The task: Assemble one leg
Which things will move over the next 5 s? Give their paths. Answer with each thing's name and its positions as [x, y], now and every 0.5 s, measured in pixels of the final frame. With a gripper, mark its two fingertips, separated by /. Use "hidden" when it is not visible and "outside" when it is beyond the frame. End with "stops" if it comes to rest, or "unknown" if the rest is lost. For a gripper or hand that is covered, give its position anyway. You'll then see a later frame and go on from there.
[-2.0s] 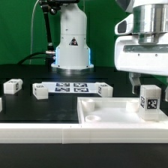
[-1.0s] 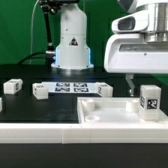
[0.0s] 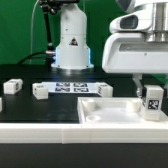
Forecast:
gripper: [146, 96]/[161, 96] [144, 96]/[159, 97] [142, 96]/[155, 98] [144, 95]/[153, 98] [149, 95]/[153, 98] [145, 94]/[156, 100] [138, 94]/[164, 99] [135, 95]/[166, 98] [135, 95]/outside [144, 96]/[160, 97] [144, 96]/[159, 97]

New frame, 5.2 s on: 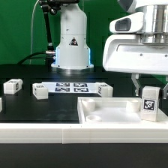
gripper: [144, 96]/[159, 97] [146, 95]/[158, 98] [150, 95]/[155, 98] [152, 95]/[152, 98] [151, 94]/[152, 99] [142, 94]/[160, 100] [135, 95]/[164, 99] [132, 96]/[166, 99] [135, 96]/[163, 98] [141, 96]/[156, 98] [143, 96]/[156, 98]

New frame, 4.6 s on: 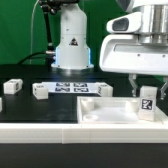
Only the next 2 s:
gripper: [141, 96]/[156, 98] [144, 96]/[156, 98] [145, 95]/[152, 98] [147, 95]/[148, 98] [145, 95]/[145, 98]

